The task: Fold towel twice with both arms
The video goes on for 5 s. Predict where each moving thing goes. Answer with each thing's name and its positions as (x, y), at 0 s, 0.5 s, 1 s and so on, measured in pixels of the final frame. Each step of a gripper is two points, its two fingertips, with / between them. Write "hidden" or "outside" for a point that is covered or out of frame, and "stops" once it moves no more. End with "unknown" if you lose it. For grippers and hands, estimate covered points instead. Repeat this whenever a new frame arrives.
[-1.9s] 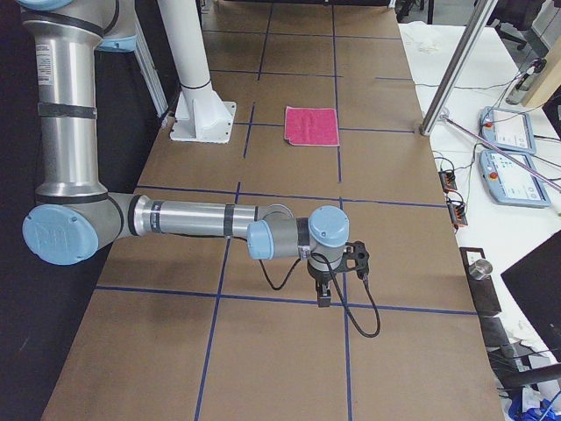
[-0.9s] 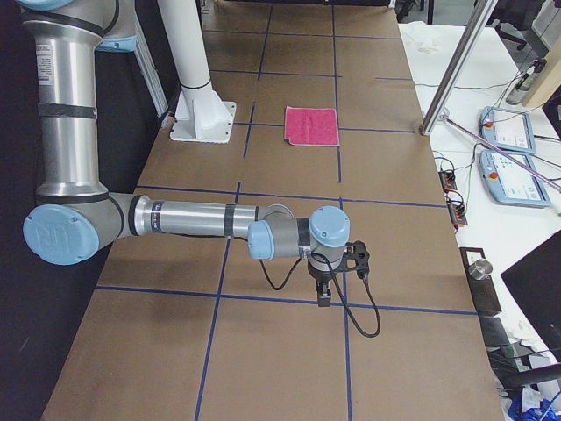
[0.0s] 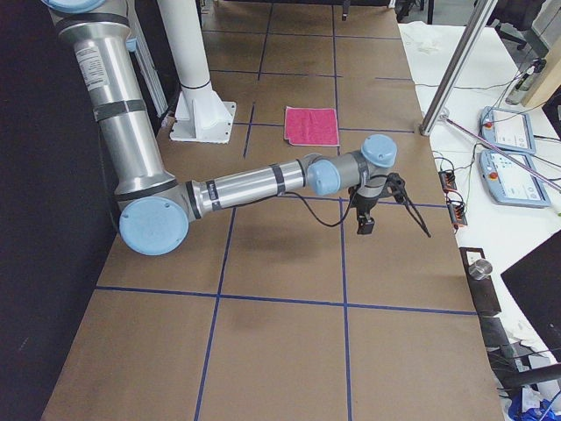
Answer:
robot's left gripper: (345, 17)/(344, 26) (343, 47)/(345, 56) (326, 74)/(332, 84) (306, 88)/(316, 98) (290, 96)/(302, 105) (280, 98)/(291, 107) (277, 101)/(287, 110) (280, 100)/(290, 110) (281, 101)/(290, 110) (283, 104)/(288, 109) (284, 105)/(287, 109)
robot's right gripper: (354, 200)/(361, 224) (353, 162)/(355, 182) (334, 139)/(331, 156) (310, 128)/(303, 143) (295, 131)/(286, 145) (289, 134)/(280, 147) stops

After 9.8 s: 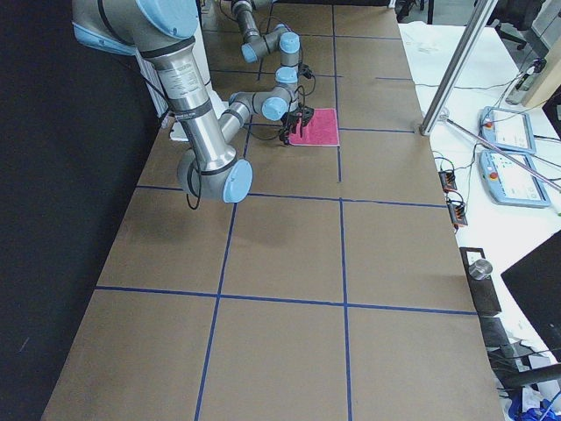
robot's left gripper: (288, 108)/(288, 108) (288, 108)/(288, 108) (288, 108)/(288, 108) (288, 108)/(289, 108) (289, 108)/(289, 108) (289, 107)/(289, 107) (294, 106)/(294, 106) (298, 104)/(298, 104) (302, 103)/(302, 104) (307, 106)/(307, 106) (312, 105)/(313, 105)
robot's right gripper: (293, 135)/(287, 144) (292, 138)/(289, 141) (291, 140)/(289, 142) (291, 140)/(290, 141) (291, 140)/(291, 140) (292, 139)/(292, 139) (293, 138)/(293, 138) (299, 136)/(299, 136) (303, 135)/(303, 135) (308, 135)/(308, 135) (315, 135)/(315, 135)

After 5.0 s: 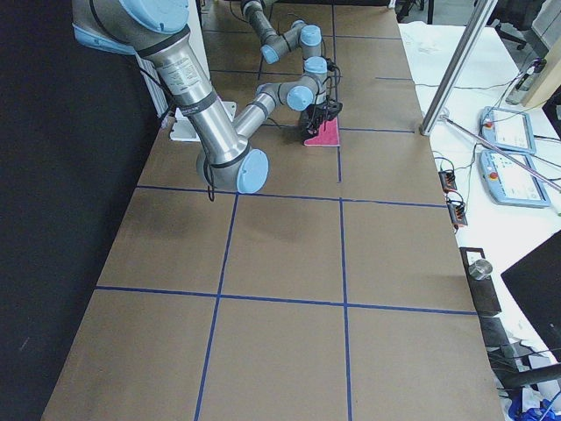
robot's left gripper: (312, 105)/(312, 105) (318, 105)/(318, 105) (322, 106)/(322, 106) (325, 106)/(325, 106) (331, 104)/(331, 104) (331, 104)/(332, 104) (329, 100)/(337, 106) (328, 96)/(340, 104) (328, 90)/(339, 98) (323, 84)/(332, 91) (313, 90)/(320, 99)
robot's right gripper: (315, 135)/(315, 135) (320, 139)/(320, 139) (326, 138)/(326, 138) (332, 139)/(332, 139) (337, 139)/(337, 139) (338, 141)/(338, 141) (342, 141)/(341, 141) (345, 135)/(340, 144) (351, 143)/(343, 158) (345, 152)/(338, 167) (336, 152)/(329, 168)

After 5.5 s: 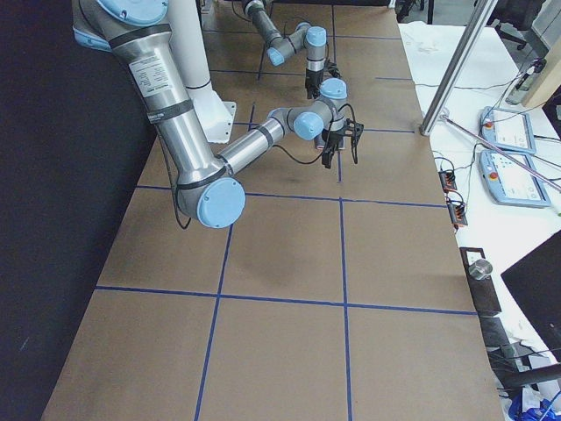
robot's left gripper: (309, 100)/(316, 109) (311, 105)/(317, 113) (312, 108)/(318, 114) (313, 110)/(317, 114) (315, 112)/(316, 113) (318, 111)/(318, 111) (322, 110)/(322, 110) (326, 115)/(326, 115) (329, 123)/(329, 123) (327, 132)/(327, 132) (326, 139)/(326, 139)

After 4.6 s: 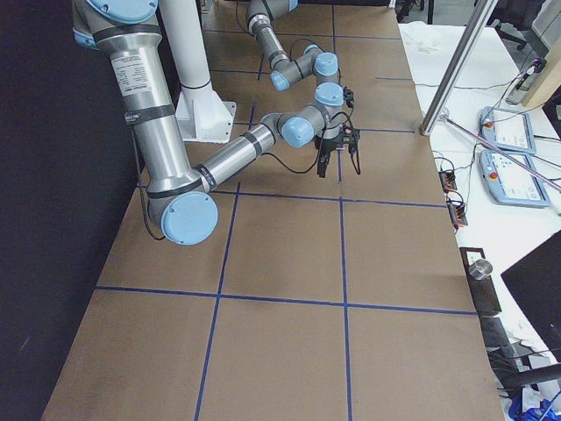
robot's left gripper: (327, 134)/(327, 134) (325, 140)/(325, 140) (323, 142)/(323, 142) (326, 134)/(326, 140) (330, 105)/(331, 115) (329, 63)/(330, 72) (335, 26)/(333, 36) (335, 2)/(332, 12) outside outside/(318, 1) outside/(320, 0)
robot's right gripper: (327, 158)/(322, 177) (327, 154)/(323, 173) (328, 152)/(323, 171) (328, 153)/(323, 172) (328, 153)/(324, 172) (330, 157)/(326, 176) (340, 181)/(340, 201) (336, 213)/(341, 237) (313, 250)/(317, 281) (298, 269)/(301, 302) (299, 268)/(302, 300)

